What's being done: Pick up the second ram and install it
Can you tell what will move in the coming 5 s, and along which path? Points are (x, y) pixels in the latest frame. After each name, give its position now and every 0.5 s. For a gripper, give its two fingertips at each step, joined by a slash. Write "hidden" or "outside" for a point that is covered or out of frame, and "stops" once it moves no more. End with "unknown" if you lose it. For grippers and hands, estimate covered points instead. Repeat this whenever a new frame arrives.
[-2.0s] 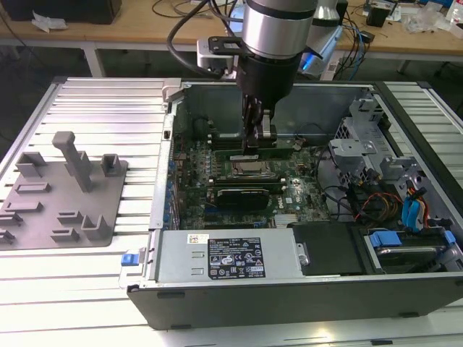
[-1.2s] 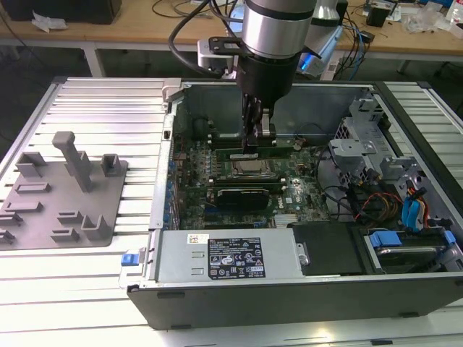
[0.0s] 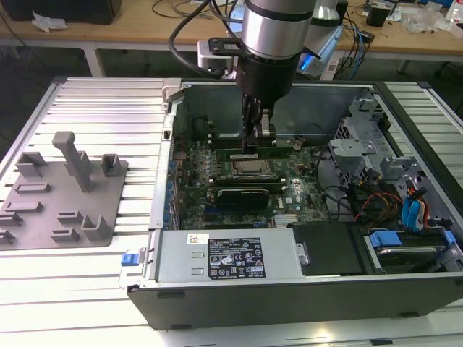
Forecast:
green RAM stick: (254, 154) (253, 159) (252, 163) (251, 166) (251, 168) (250, 171) (250, 173) stops
gripper: (243, 161)/(243, 161) (242, 165)/(242, 165) (242, 169)/(242, 169) (241, 175)/(241, 175) (240, 178)/(240, 178) stops

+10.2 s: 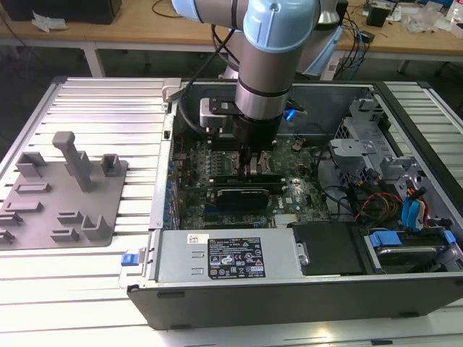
gripper: (238, 186)/(238, 186) (237, 183)/(238, 189) (238, 179)/(238, 185) (245, 178)/(245, 184) (245, 179)/(246, 184) (246, 181)/(246, 181) (246, 181)/(246, 181) (246, 181)/(246, 181) (246, 181)/(246, 181) (253, 181)/(253, 181) (260, 181)/(260, 181)

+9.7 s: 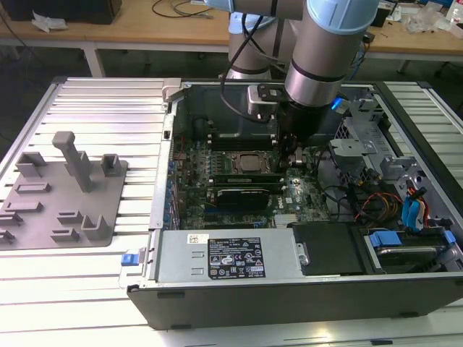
gripper: (274, 179)/(274, 179) (270, 179)/(270, 179) (260, 179)/(260, 179) (246, 179)/(246, 179) (236, 179)/(236, 179) (229, 179)/(229, 179) (227, 182)/(227, 182) stops

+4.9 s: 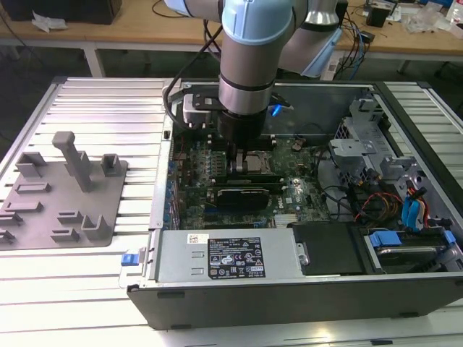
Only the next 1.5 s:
gripper: (227, 184)/(227, 184) (227, 182)/(227, 182) (227, 176)/(227, 176) (234, 176)/(234, 176)

